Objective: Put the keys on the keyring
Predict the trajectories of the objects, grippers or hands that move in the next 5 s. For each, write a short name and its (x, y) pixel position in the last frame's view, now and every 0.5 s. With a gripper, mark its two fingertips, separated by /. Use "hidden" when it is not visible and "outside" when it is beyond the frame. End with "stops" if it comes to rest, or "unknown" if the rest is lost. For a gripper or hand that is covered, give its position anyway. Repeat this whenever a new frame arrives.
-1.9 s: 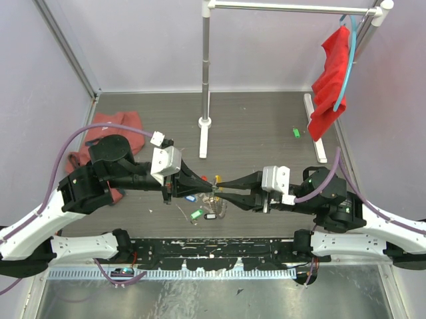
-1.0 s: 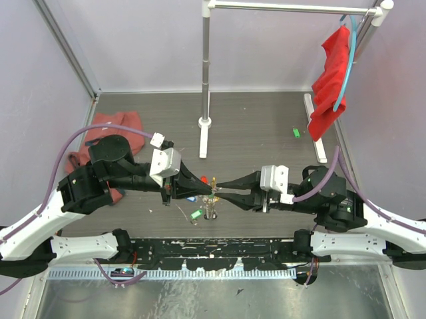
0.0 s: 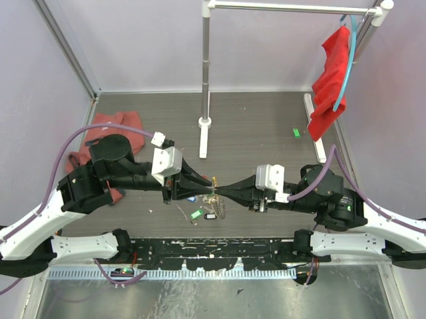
keyring with colored tagged keys: (214, 198) (212, 197) (210, 195) (207, 192) (203, 190) stops
robot's left gripper: (212, 186)/(212, 190) (215, 187)/(215, 189) (212, 180)/(212, 180) (203, 178)/(203, 178) (199, 178)/(199, 178) stops
robot's right gripper: (215, 189)/(215, 189) (215, 188)/(215, 188) (215, 193)/(218, 180) (245, 166)/(252, 159) (246, 161)/(253, 159) (232, 190)/(238, 190) (221, 205)/(227, 205) (218, 213)/(223, 213) (215, 213)/(219, 213) stops

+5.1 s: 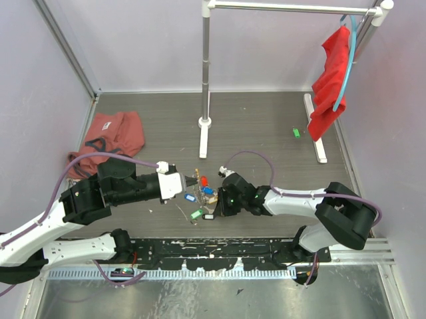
keyring with colored tagged keys: (203, 190) (200, 189) (208, 192) (216, 193) (221, 187) (222, 190) (223, 192) (223, 186) (224, 187) (225, 192) (220, 191)
key with black tag: (208, 215) (218, 203) (226, 190) (234, 183) (240, 189) (234, 192) (232, 191) (232, 189) (232, 187) (232, 187) (228, 189)
robot's left gripper: (198, 181)/(198, 181) (197, 179)/(197, 179) (202, 176)/(202, 176) (218, 190)/(218, 190) (223, 182)/(223, 182) stops
robot's right gripper: (216, 214)/(216, 214) (217, 201)/(218, 201) (221, 178)/(221, 178) (242, 176)/(242, 175) (238, 185)/(238, 185) (234, 186)/(234, 186) (233, 186)/(233, 186) (233, 184)/(233, 183) (233, 180)/(234, 180) (233, 180)/(234, 178) (237, 181)/(238, 175)

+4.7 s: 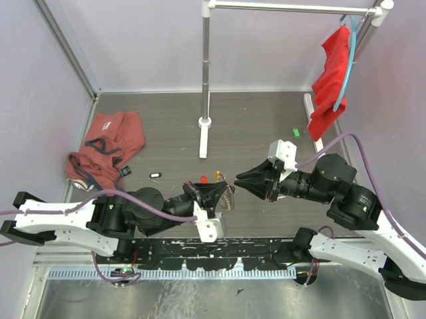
keyring with colored tagged keys: (225, 192) (216, 190) (217, 198) (218, 204) (219, 205) (221, 205) (220, 204) (219, 199) (217, 194) (220, 201) (222, 199)
key with black tag: (232, 188) (224, 190) (224, 196) (224, 202) (224, 203) (226, 204) (226, 205) (227, 198) (231, 191) (232, 197) (232, 197)
robot's left gripper: (227, 183)/(227, 183) (219, 184)/(219, 184) (216, 192)/(216, 192) (219, 197)/(219, 197) (218, 197)/(218, 197) (222, 199)/(222, 199) (222, 198)/(222, 198) (218, 187)/(223, 206) (198, 175)/(204, 188) (206, 168)/(210, 179) (218, 188)/(218, 198)
robot's right gripper: (234, 181)/(235, 176) (238, 182)/(240, 174) (229, 193)/(229, 180) (225, 196)/(223, 183) (223, 198)/(221, 186) (223, 197)/(222, 191) (222, 196)/(221, 194) (223, 189)/(223, 189) (223, 184)/(223, 184) (225, 191)/(225, 191) (225, 190)/(225, 190)

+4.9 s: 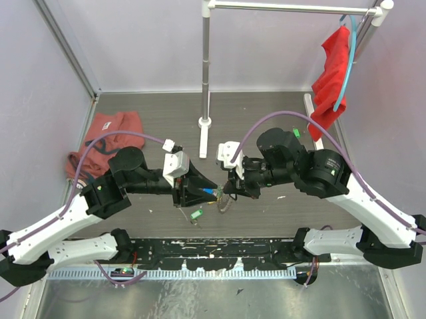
keyring with colored tagged keys: (222, 199) (221, 200) (218, 202) (215, 204) (215, 200) (215, 196) (213, 194) stops
key with black tag: (232, 197) (231, 198) (230, 199) (230, 199) (227, 196) (222, 192) (219, 190) stops
robot's left gripper: (217, 187)/(218, 197) (221, 186)/(221, 197) (222, 190)/(222, 195) (222, 188)/(223, 194) (222, 192)/(222, 192) (218, 186)/(218, 186) (214, 180)/(214, 180) stops
robot's right gripper: (225, 190)/(225, 190) (223, 193)/(223, 192) (222, 193)/(222, 193) (222, 194)/(222, 193) (223, 194)/(223, 194) (231, 187)/(234, 175) (221, 184)/(225, 173) (218, 186)/(221, 175) (216, 185)/(218, 180) (219, 183)/(220, 182) (218, 186)/(218, 185)

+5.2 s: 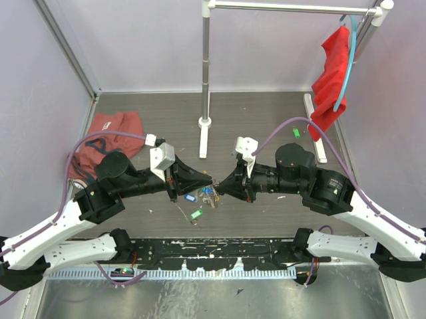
keyring with colored tagged keys: (212, 192) (212, 192) (212, 196) (213, 195) (212, 196) (214, 196) (217, 198) (219, 200) stops
key with black tag: (217, 189) (218, 190) (218, 192) (218, 193) (219, 195) (219, 196) (222, 197) (225, 199) stops
robot's left gripper: (212, 179)/(212, 179) (212, 179)/(212, 179) (214, 181)/(214, 181) (215, 182)/(215, 182) (215, 183)/(215, 183) (215, 182)/(215, 185) (206, 172)/(209, 191) (215, 182)/(215, 191) (220, 187)/(220, 193) stops
robot's right gripper: (218, 188)/(218, 187) (223, 187)/(226, 177) (222, 187)/(223, 178) (218, 189)/(218, 181) (216, 187)/(216, 183) (216, 186)/(216, 185) (220, 187)/(220, 186) (223, 191)/(223, 190) (223, 194)/(223, 193) stops

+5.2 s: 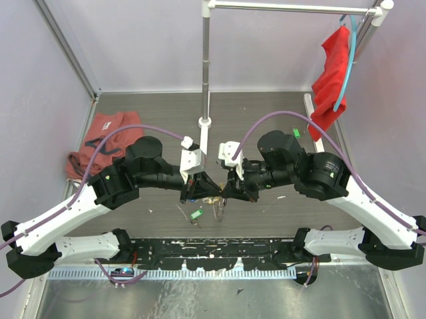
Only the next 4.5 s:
keyring with colored tagged keys: (217, 202) (216, 200) (212, 197) (212, 196) (212, 195) stops
key with black tag: (224, 201) (220, 198) (217, 193) (217, 192) (218, 192) (218, 192) (217, 192) stops
robot's left gripper: (221, 192)/(221, 193) (218, 190)/(218, 190) (213, 185)/(213, 185) stops
robot's right gripper: (223, 195)/(223, 194) (223, 192)/(224, 184) (223, 187)/(226, 175) (219, 183)/(221, 176) (216, 183)/(217, 180) (217, 184)/(218, 181) (217, 183)/(218, 182) (214, 187)/(214, 186) (217, 190)/(219, 181) (216, 187)/(217, 180)

